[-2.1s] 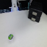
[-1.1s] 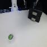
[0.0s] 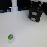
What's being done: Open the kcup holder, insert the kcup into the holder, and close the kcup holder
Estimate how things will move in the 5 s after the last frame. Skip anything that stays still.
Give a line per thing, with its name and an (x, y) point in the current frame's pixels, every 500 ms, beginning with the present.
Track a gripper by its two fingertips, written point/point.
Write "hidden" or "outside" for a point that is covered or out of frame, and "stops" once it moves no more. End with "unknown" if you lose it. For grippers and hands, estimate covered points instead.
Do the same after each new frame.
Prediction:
black k-cup holder drawer with silver handle: (35, 12) (35, 12) (35, 12) (35, 12) (35, 12) (35, 13) (35, 14) (35, 15) (34, 17) (34, 17) (34, 18)
robot gripper: (32, 7)/(38, 9) (32, 10)/(38, 12) (32, 13)/(38, 15) (32, 14)/(37, 16) (33, 14)/(37, 15) (32, 15)/(37, 16) (31, 17)/(36, 18) (31, 19)/(36, 21) (30, 21)/(36, 23) (29, 22)/(35, 26) (26, 23)/(33, 28)

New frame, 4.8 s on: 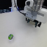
white k-cup with green lid: (11, 38) (11, 38) (11, 38) (11, 38) (11, 38) hidden (11, 38) (11, 38) hidden hidden (19, 23)
robot gripper: (28, 23)/(35, 27) (24, 24)/(29, 30) (19, 25)/(24, 33) (15, 27)/(17, 36) (11, 30)/(12, 39) (11, 32)/(11, 41) (10, 34)/(10, 42) (11, 35)/(10, 41) (12, 32)/(12, 38) (13, 28)/(14, 34) (17, 22)/(19, 27)

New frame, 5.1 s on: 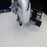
white k-cup with green lid: (19, 23) (25, 16) (30, 12) (33, 10) (36, 9) (36, 10) (36, 12) (35, 13) (35, 13) stops
robot gripper: (18, 20)/(21, 26) (24, 13)/(27, 18) (28, 9)/(32, 13) (32, 8)/(36, 10) (34, 7)/(38, 9) (34, 8)/(38, 9) (34, 10)/(38, 11) (34, 10)/(38, 12) (33, 11)/(38, 13) stops

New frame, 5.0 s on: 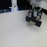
white k-cup with green lid: (35, 13) (35, 12) (35, 12) (35, 13) (35, 13) (35, 12) (35, 13) (35, 14) (34, 15) (34, 15) (34, 16)
robot gripper: (33, 11)/(38, 13) (34, 10)/(38, 11) (34, 10)/(38, 12) (33, 10)/(37, 12) (33, 11)/(37, 13) (33, 10)/(37, 12) (33, 11)/(37, 12) (33, 12)/(37, 14) (33, 13)/(37, 15) (32, 13)/(39, 15) (32, 12)/(40, 15)

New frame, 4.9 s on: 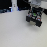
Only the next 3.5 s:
black k-cup holder drawer with silver handle: (34, 18) (34, 18) (34, 18) (34, 18) (34, 18) (34, 17) (35, 15) (35, 14)
robot gripper: (32, 12)/(40, 15) (31, 12)/(40, 15) (30, 16)/(38, 19) (30, 21)/(39, 24) (31, 24)/(39, 27) (31, 24)/(39, 25) (32, 22)/(39, 22) (33, 21)/(40, 20)

